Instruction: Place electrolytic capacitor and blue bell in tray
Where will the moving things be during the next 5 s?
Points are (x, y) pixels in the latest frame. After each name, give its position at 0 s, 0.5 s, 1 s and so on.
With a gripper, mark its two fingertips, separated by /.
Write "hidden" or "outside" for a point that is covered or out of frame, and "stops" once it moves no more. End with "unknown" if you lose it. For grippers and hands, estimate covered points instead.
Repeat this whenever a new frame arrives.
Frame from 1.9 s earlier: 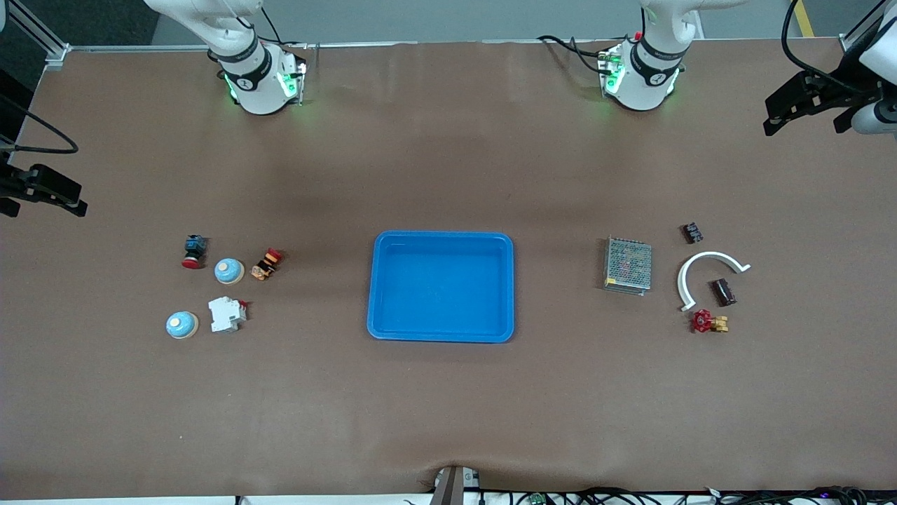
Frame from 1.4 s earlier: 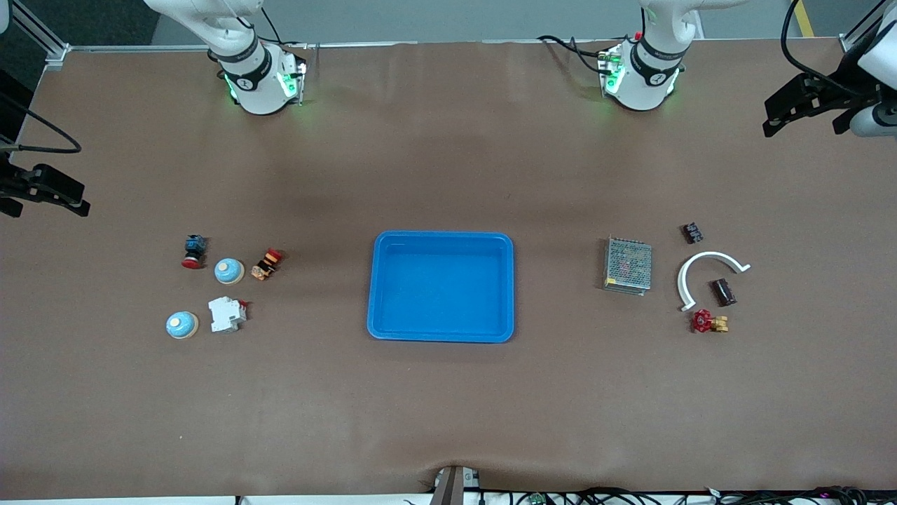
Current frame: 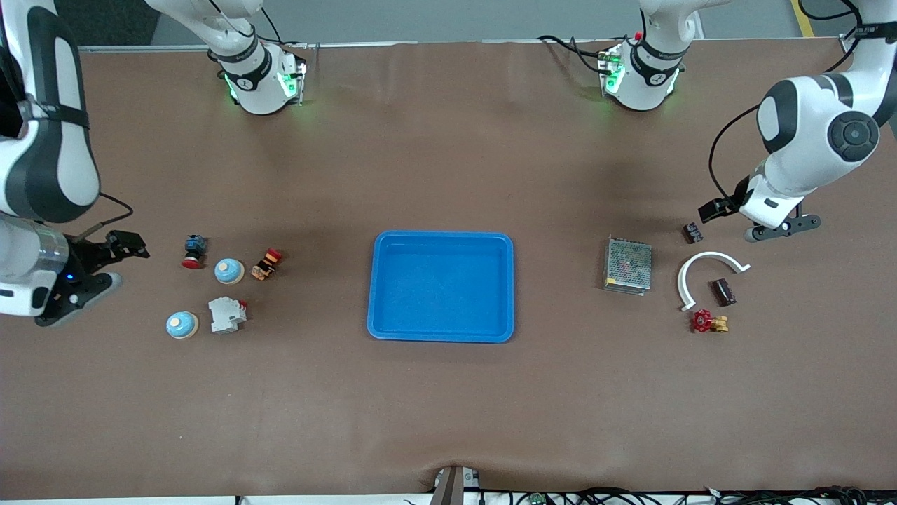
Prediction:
light blue bell: (182, 325) (182, 325) (182, 325) (182, 325) (182, 325) (182, 325) (182, 325) (180, 325) (178, 324) (182, 319) (245, 294)
short black electrolytic capacitor: (692, 233) (692, 233) (692, 233) (695, 234) (692, 235) (656, 233) (591, 236) (538, 247) (486, 258) (476, 268) (479, 274)
robot's left gripper: (704, 220)/(741, 211) (693, 232)/(721, 224) (683, 239)/(706, 233) (688, 242)/(700, 239) (689, 243)/(702, 240) (653, 241)/(666, 237) (587, 242)/(600, 236) (519, 246)/(530, 238) (485, 256)/(494, 246) (480, 265)/(488, 255) (480, 270)/(488, 260)
robot's right gripper: (105, 281)/(144, 254) (132, 308)/(163, 276) (147, 324)/(172, 291) (155, 333)/(180, 300) (163, 337)/(187, 305) (167, 340)/(191, 308) (167, 340)/(191, 309) (172, 336)/(189, 314) (171, 332)/(189, 310) (167, 327)/(190, 308) (232, 293)/(261, 283)

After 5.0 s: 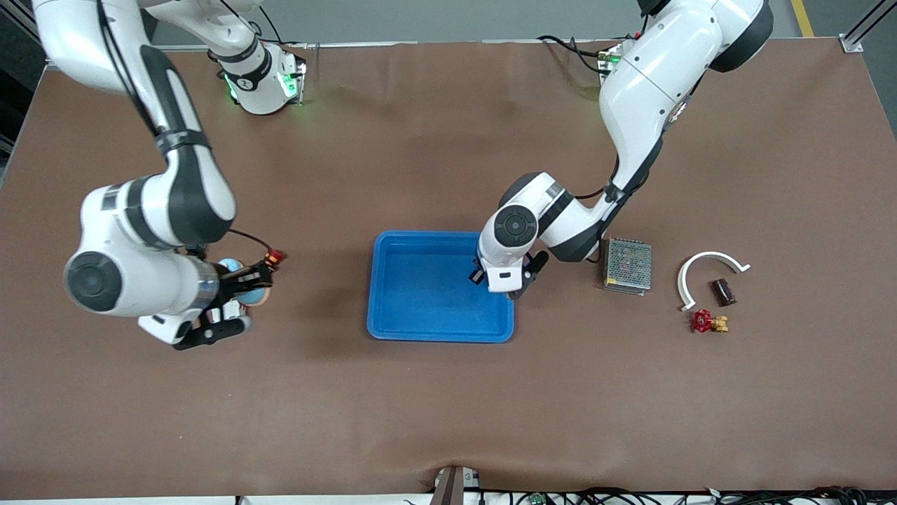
light blue bell: (251, 292) (306, 284) (360, 277) (407, 271) stops
dark brown electrolytic capacitor: (723, 292) (723, 292) (723, 292) (723, 292) hidden (723, 292) (723, 292) (723, 292) (723, 292) (721, 292) (681, 290)
robot's left gripper: (480, 270)/(488, 260) (482, 287)/(499, 265) (519, 304)/(543, 272) (586, 298)/(617, 269) (663, 286)/(700, 263) (699, 285)/(735, 266) (715, 297)/(746, 280) (718, 297)/(745, 284) (717, 297)/(739, 286) (718, 296)/(728, 291) (714, 297)/(725, 292)
robot's right gripper: (238, 291)/(268, 282) (322, 263)/(353, 261) (363, 264)/(392, 265) (394, 265)/(421, 268) (396, 267)/(421, 270) (400, 264)/(425, 266) (393, 264)/(428, 267) (377, 250)/(416, 249) (304, 238)/(346, 225) (221, 255)/(262, 233) (167, 282)/(201, 254)

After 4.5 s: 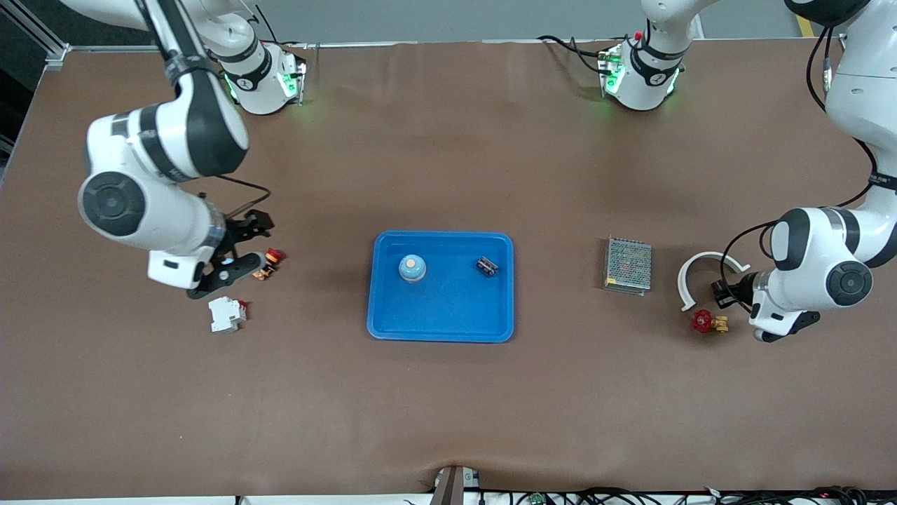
dark brown electrolytic capacitor: (723, 292) (683, 290) (643, 288) (603, 286) (530, 292) (492, 298) (484, 305) stops
robot's left gripper: (718, 296)/(728, 291) (714, 297)/(725, 293) (678, 294)/(688, 288) (599, 288)/(609, 281) (527, 296)/(536, 288) (487, 301)/(495, 293) (475, 309)/(482, 301) (472, 324)/(492, 302) (511, 330)/(540, 302) (580, 321)/(617, 295) (632, 314)/(672, 289)
robot's right gripper: (225, 254)/(265, 232) (168, 281)/(202, 253) (188, 285)/(220, 259) (195, 285)/(225, 258) (206, 283)/(235, 257) (209, 283)/(237, 258) (210, 284)/(237, 259) (209, 284)/(236, 259) (210, 283)/(237, 258) stops

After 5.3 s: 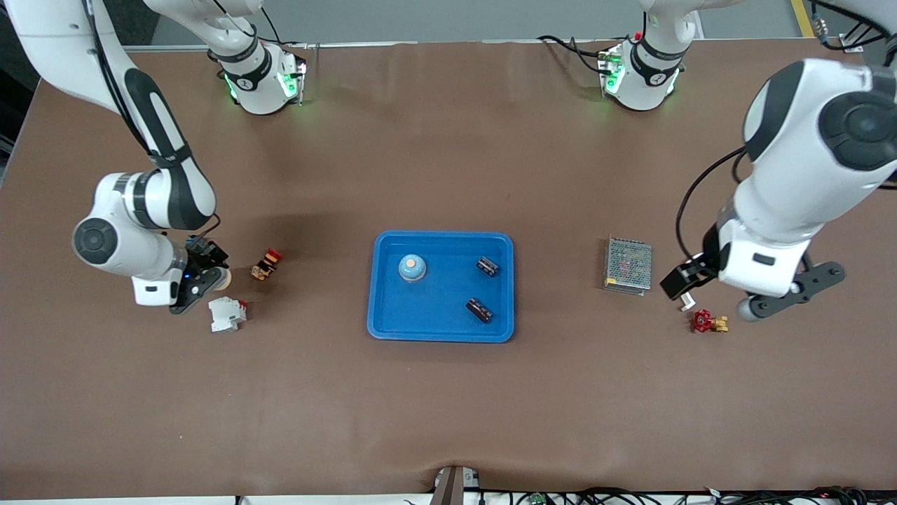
light blue bell: (216, 276) (245, 280) (321, 275) (368, 292) (386, 298) (399, 304) stops
robot's left gripper: (671, 295)/(717, 272) (704, 272)/(757, 255) (742, 232)/(804, 221) (783, 191)/(848, 184) (792, 169)/(858, 165) (784, 158)/(849, 154) (759, 167)/(822, 166) (754, 164)/(816, 164) stops
robot's right gripper: (204, 284)/(224, 266) (221, 284)/(248, 270) (307, 272)/(337, 267) (353, 288)/(381, 289) (367, 295)/(394, 296) (389, 302)/(415, 303) (390, 308)/(416, 308) (390, 308)/(415, 308) (392, 305)/(418, 306) (389, 305)/(420, 306) (385, 308)/(422, 308)

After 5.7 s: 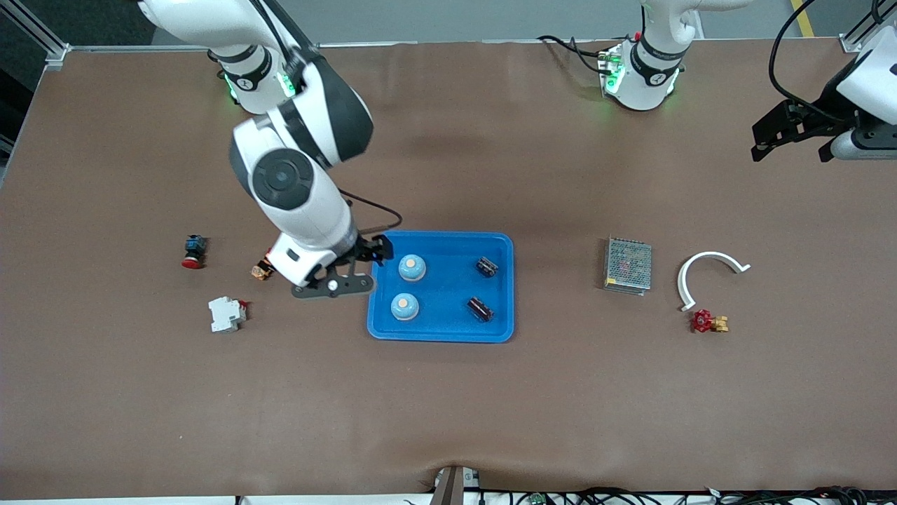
robot's right gripper: (334, 267)/(380, 262) (291, 227)/(342, 220) (229, 201)/(283, 195) (160, 207)/(214, 209) (76, 194)/(131, 197) (36, 180)/(92, 179) (23, 164)/(80, 165) (26, 156)/(82, 156) stops

